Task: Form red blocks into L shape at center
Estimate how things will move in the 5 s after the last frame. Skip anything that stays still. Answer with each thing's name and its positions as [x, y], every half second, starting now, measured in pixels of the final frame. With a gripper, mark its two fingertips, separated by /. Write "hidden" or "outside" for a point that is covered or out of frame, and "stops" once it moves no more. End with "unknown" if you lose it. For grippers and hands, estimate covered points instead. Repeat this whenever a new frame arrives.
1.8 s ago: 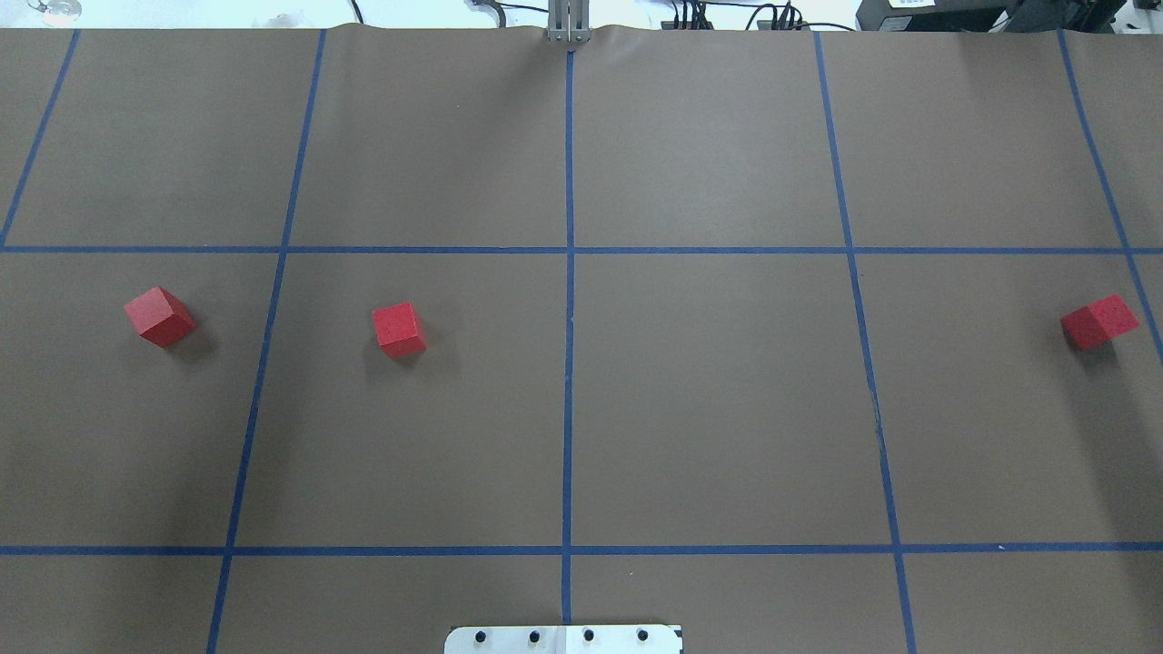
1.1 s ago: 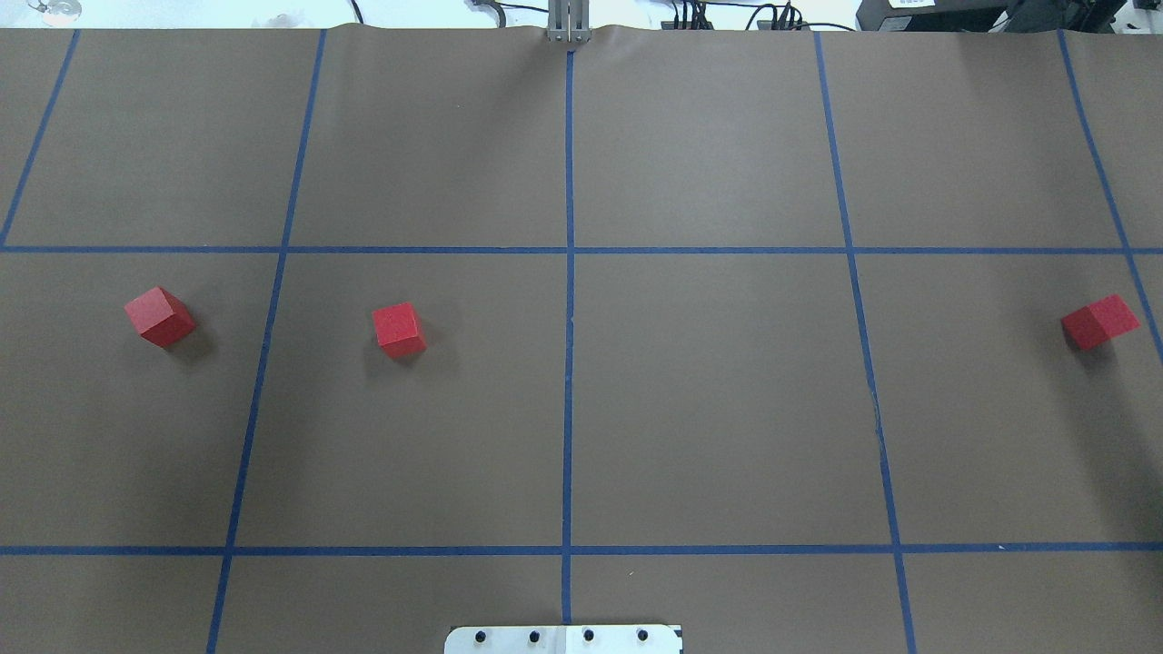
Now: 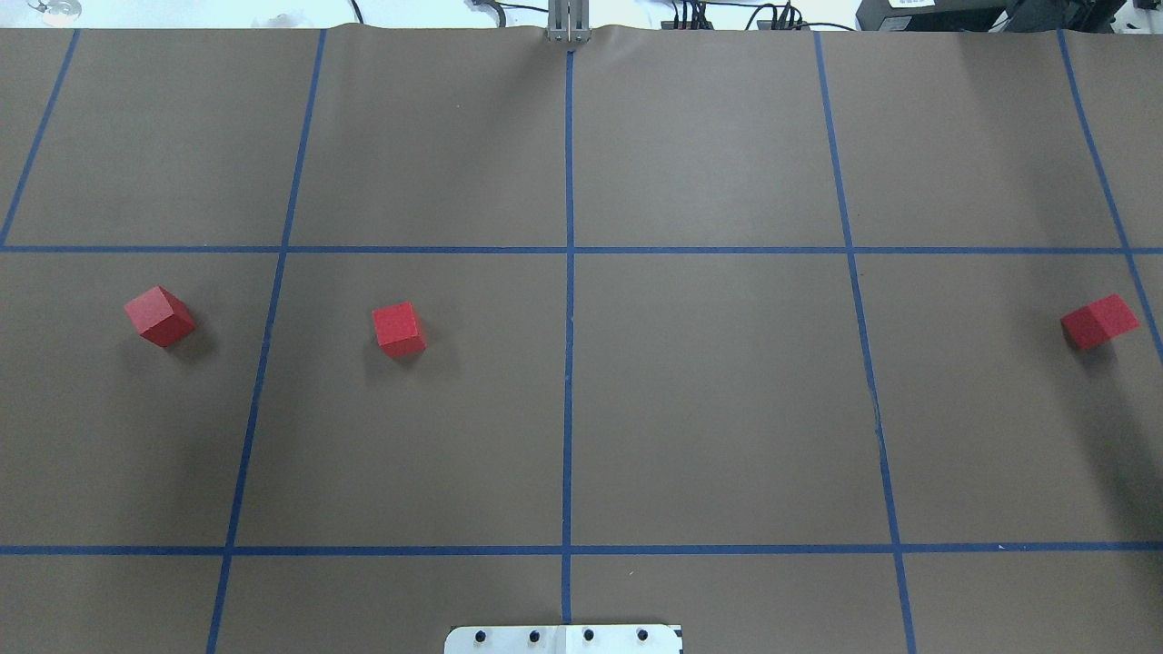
red cube: [1099, 322] [1099, 322] [1099, 321] [1096, 316] [1094, 310] [1040, 282] [911, 253] [776, 287] [641, 321] [585, 341] [577, 351]
robot's right gripper: outside [1137, 305]/outside [1086, 309]/[1139, 289] [1088, 317]/[1138, 298] [1086, 313]/[1117, 300] [1040, 265]/[1072, 254] [871, 228]/[907, 226] [698, 254]/[739, 258] [584, 309]/[624, 315] [547, 347]/[586, 351] [548, 354]/[587, 356]

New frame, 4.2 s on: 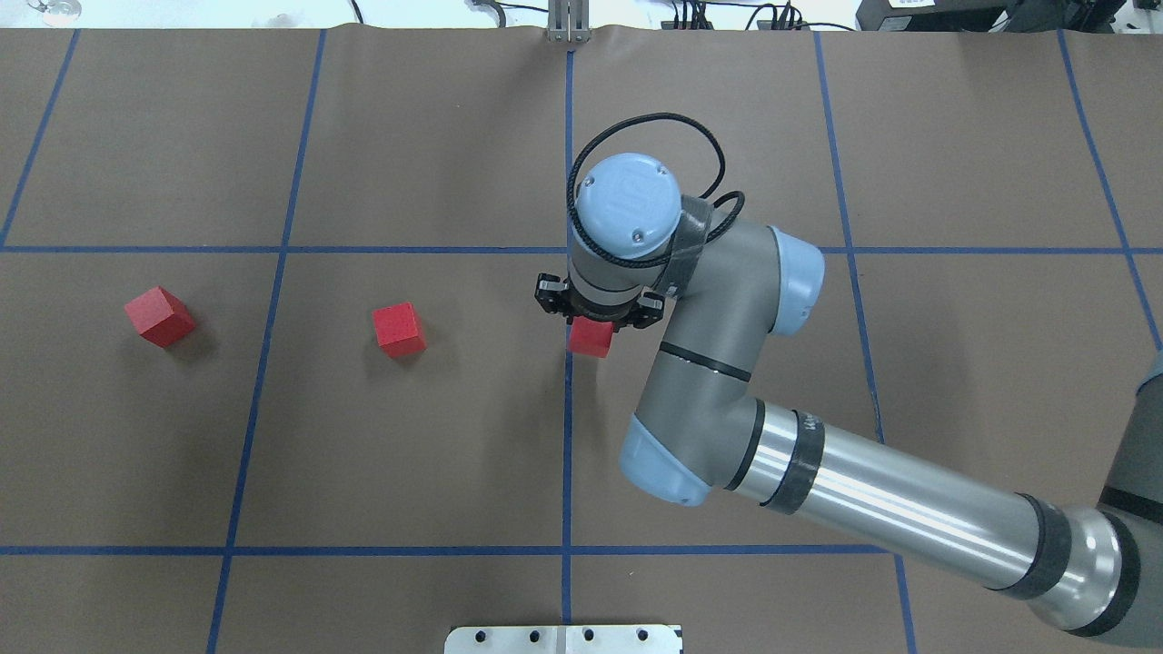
red cube: [591, 334] [582, 345] [573, 355] [565, 365] stops
robot's left gripper: outside outside outside outside outside outside [56, 150]/[117, 171] [251, 225]/[317, 227] [317, 291]/[387, 284] [359, 322]/[427, 314] [364, 323]/[431, 316]
robot's right gripper: [562, 329]/[602, 335] [546, 351]/[585, 355] [548, 354]/[587, 356] [546, 355]/[585, 357] [529, 355]/[597, 359] [559, 309]/[629, 316] [712, 212]/[785, 212] [938, 151]/[1008, 141] [1081, 175]/[1149, 161] [1094, 185]/[1161, 172] [1096, 188]/outside

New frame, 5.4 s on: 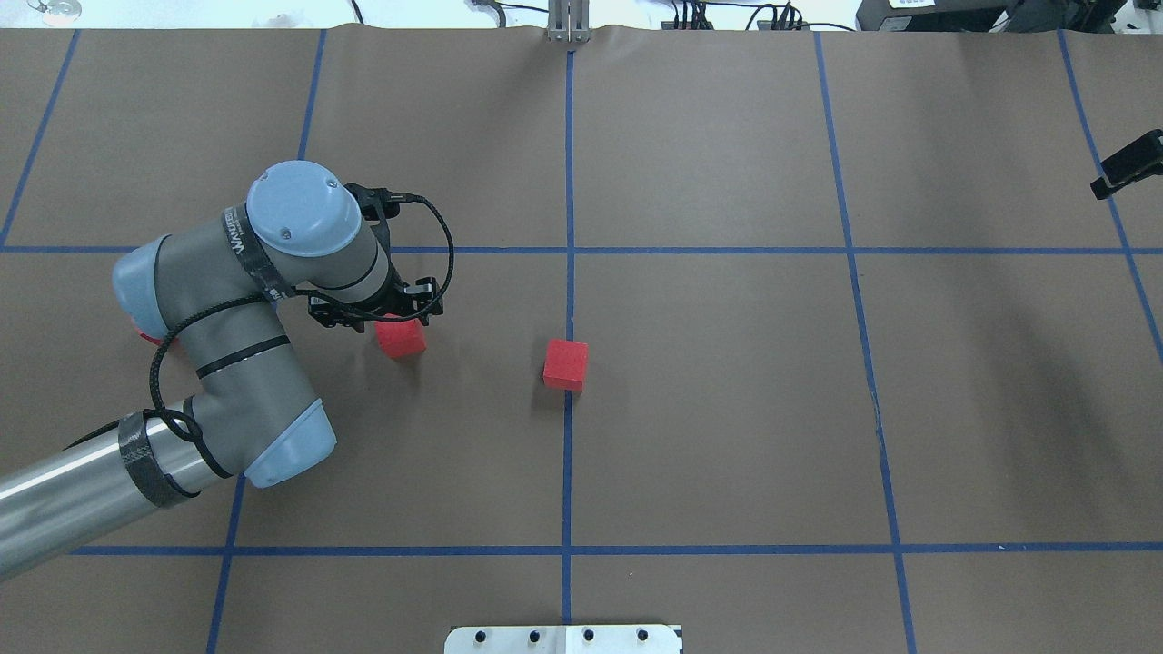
red cube: [398, 331] [398, 331] [469, 283] [553, 259] [565, 282] [571, 305] [571, 313] [572, 321] [572, 326] [569, 331] [563, 343]
robot's left gripper: [364, 326]/[427, 319] [382, 324]/[421, 322] [442, 277]/[481, 281] [537, 248]/[575, 254] [557, 283]/[595, 290] [557, 291]/[595, 298] [558, 297]/[596, 304] [560, 311]/[598, 319] [556, 319]/[594, 327] [552, 327]/[590, 334] [549, 335]/[587, 343]

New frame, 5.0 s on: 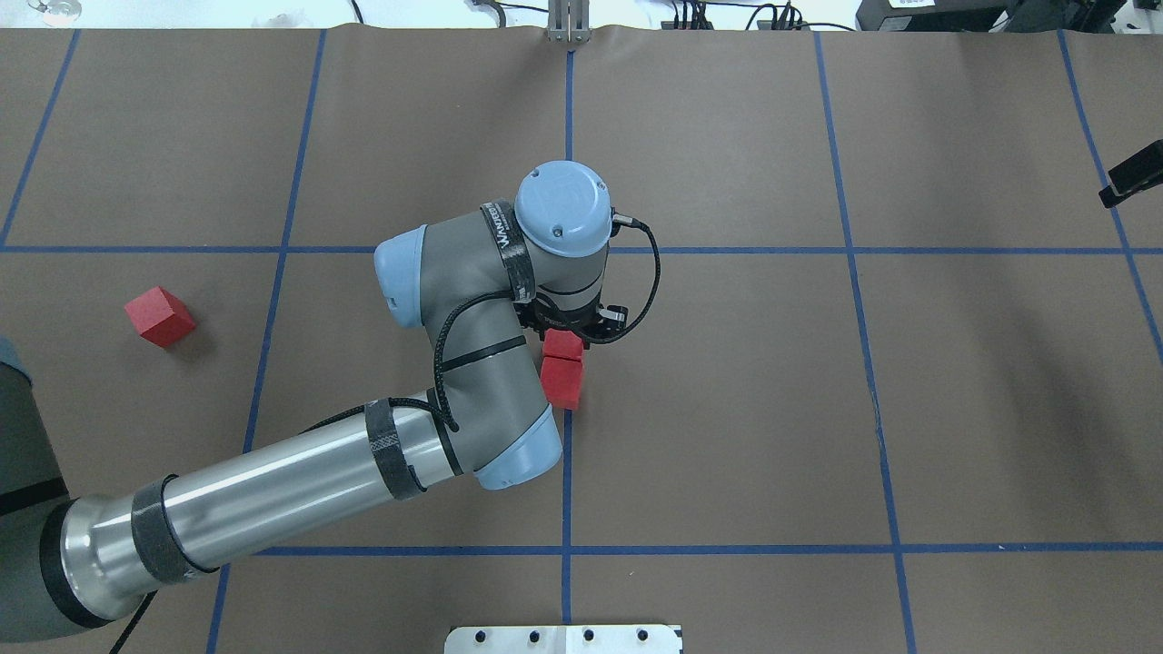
robot's left gripper: [549, 335]/[587, 343] [551, 340]/[589, 348] [552, 342]/[590, 349] [552, 342]/[589, 349] [551, 342]/[589, 350] [552, 343]/[589, 350] [552, 345]/[590, 352] [548, 346]/[597, 357] [540, 329]/[608, 342] [412, 294]/[478, 311] [211, 248]/[265, 285]

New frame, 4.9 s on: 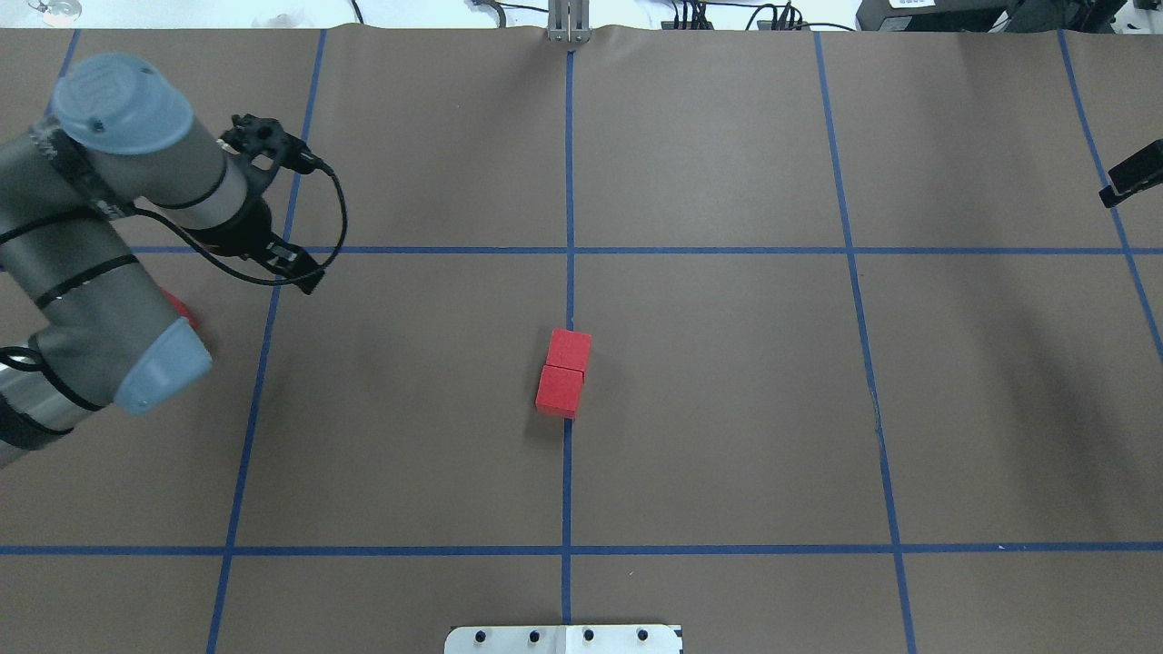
red cube: [160, 316] [160, 316] [160, 316] [160, 316] [164, 318] [170, 314] [216, 284] [271, 265] [350, 277] [418, 280] [459, 271]
robot's left gripper: [259, 257]/[318, 289] [135, 245]/[174, 292] [113, 261]/[145, 312] [118, 269]/[154, 316] [133, 290]/[167, 336] [145, 302]/[169, 335] [190, 285]/[207, 313] [261, 235]/[276, 265] [359, 254]/[367, 289] [403, 265]/[405, 303] [462, 247]/[456, 285]
robot's right gripper: [1107, 199]/outside [1107, 199]/outside [1107, 198]/outside [1107, 199]/outside [1107, 199]/outside [1107, 199]/outside [1107, 198]/outside [1107, 198]/outside outside outside outside

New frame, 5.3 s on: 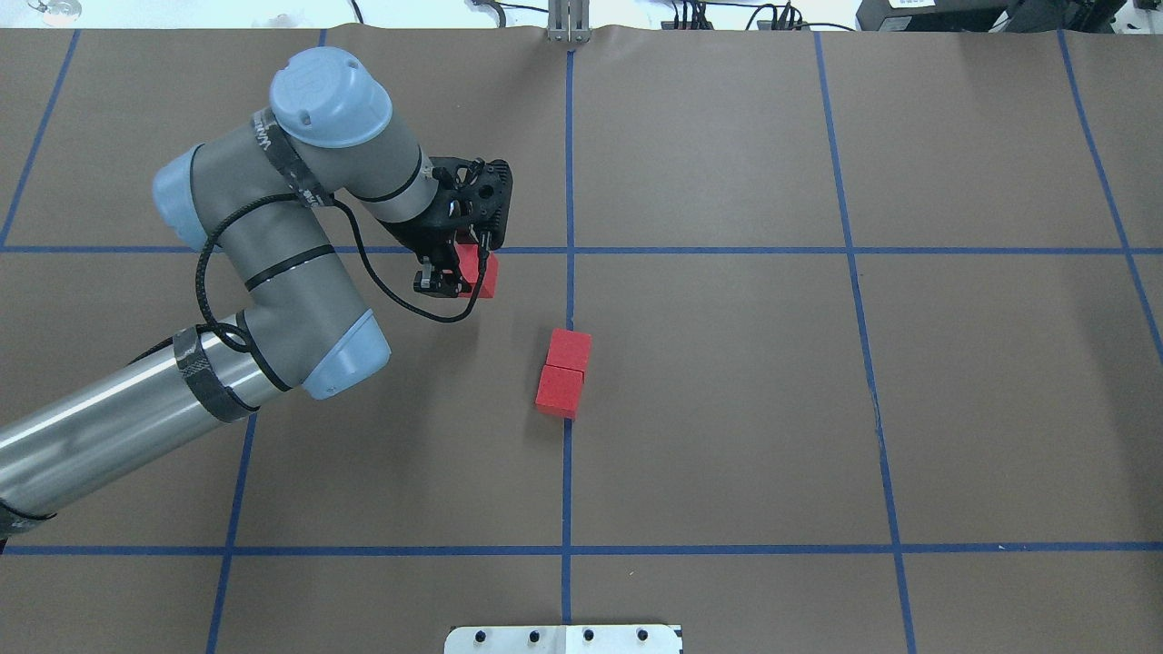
red cube: [474, 271] [491, 309] [520, 346] stops
robot's left gripper: [477, 258]/[470, 295] [504, 304]/[495, 341] [526, 326]/[517, 363] [531, 331]/[522, 368] [530, 332]/[521, 369] [529, 335]/[520, 372] [530, 333]/[522, 370] [533, 330]/[524, 367] [532, 327]/[523, 368] [536, 323]/[526, 368] [538, 310]/[523, 371]

